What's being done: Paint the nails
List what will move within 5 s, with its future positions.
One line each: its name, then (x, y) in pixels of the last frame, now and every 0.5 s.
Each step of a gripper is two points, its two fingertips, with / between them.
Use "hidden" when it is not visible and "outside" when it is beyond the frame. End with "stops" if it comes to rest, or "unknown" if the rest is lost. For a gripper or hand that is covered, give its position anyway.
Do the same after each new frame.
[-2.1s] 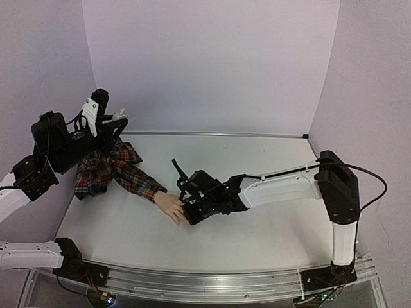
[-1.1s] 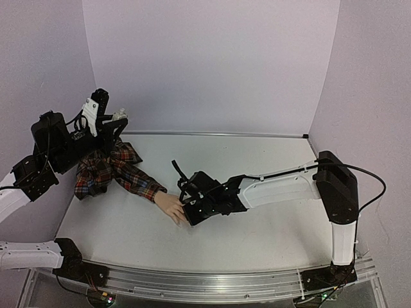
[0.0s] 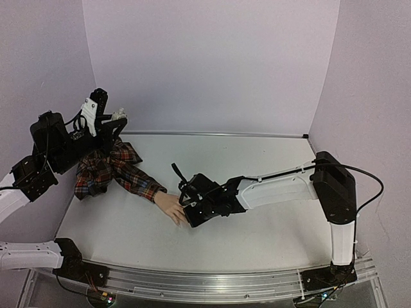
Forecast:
clear nail polish bottle: (119, 116) (119, 116) (119, 116) (119, 117) (119, 117) (118, 117) (118, 117) (122, 118) (138, 123) (166, 140) (184, 152)
white brush cap: (189, 209) (190, 209) (193, 207) (187, 205) (188, 206) (188, 207) (190, 209) (198, 204) (217, 179) (235, 152) (225, 127)
left gripper: (127, 120)/(120, 116) (127, 120)/(120, 116) (127, 120)/(120, 116) (127, 121)/(120, 116) (126, 121)/(120, 116) (126, 121)/(120, 116) (126, 121)/(119, 116) (130, 122)/(124, 118) (146, 128)/(140, 123) (174, 144)/(169, 140) (190, 158)/(186, 153)
right gripper: (184, 210)/(185, 206) (184, 211)/(186, 207) (187, 207)/(188, 203) (182, 207)/(183, 202) (182, 207)/(183, 203) (182, 208)/(184, 204) (184, 211)/(186, 206) (192, 205)/(194, 201) (211, 179)/(212, 176) (228, 151)/(230, 148) (218, 125)/(218, 122)

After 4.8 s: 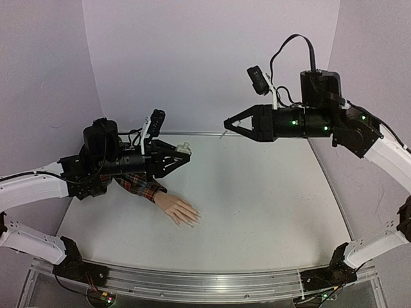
clear nail polish bottle: (183, 151) (186, 152) (187, 150) (187, 150) (188, 150) (189, 150) (187, 150) (187, 150) (187, 149) (199, 142) (198, 136)
white brush cap: (232, 126) (211, 127) (202, 128) (202, 129) (201, 129) (200, 130) (199, 134) (195, 139) (194, 139) (205, 133) (203, 128)
left gripper: (189, 158)/(186, 153) (192, 158)/(188, 153) (193, 156)/(189, 151) (193, 156)/(189, 151) (194, 157)/(190, 151) (194, 157)/(191, 151) (193, 157)/(190, 151) (194, 158)/(190, 152) (193, 157)/(189, 151) (206, 147)/(200, 141) (206, 141)/(198, 135)
right gripper: (225, 125)/(225, 122) (204, 126)/(204, 123) (195, 127)/(196, 124) (194, 128)/(195, 125) (193, 129)/(194, 126) (193, 129)/(194, 126) (191, 134)/(192, 130) (189, 139)/(189, 135) (187, 139)/(187, 135) (200, 133)/(202, 130) (204, 125)/(207, 124)

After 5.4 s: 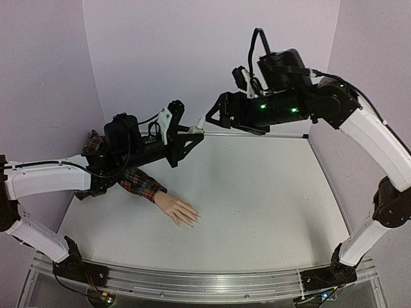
clear nail polish bottle: (196, 132) (192, 135) (191, 141) (189, 144) (184, 130) (182, 117) (180, 119) (177, 134) (178, 143) (178, 138) (177, 130)
white brush cap: (200, 124) (196, 125) (194, 130) (192, 133) (189, 119) (188, 109) (184, 110) (181, 121) (181, 130) (181, 125) (180, 117)
left gripper: (204, 136)/(196, 130) (199, 141)/(193, 133) (196, 148)/(192, 139) (193, 154)/(191, 143) (191, 137)/(185, 129) (189, 122)/(182, 116) (188, 124)/(181, 118) (184, 141)/(179, 133) (182, 153)/(179, 141) (184, 146)/(180, 136) (186, 135)/(180, 128)
right gripper: (205, 117)/(209, 119) (212, 118)/(213, 117) (202, 125)/(200, 121) (193, 130)/(189, 122) (186, 115)/(186, 112) (183, 108)/(186, 106) (200, 112)/(201, 108) (204, 123)/(199, 114) (186, 126)/(179, 116) (180, 116)/(176, 110) (178, 109)/(177, 103)

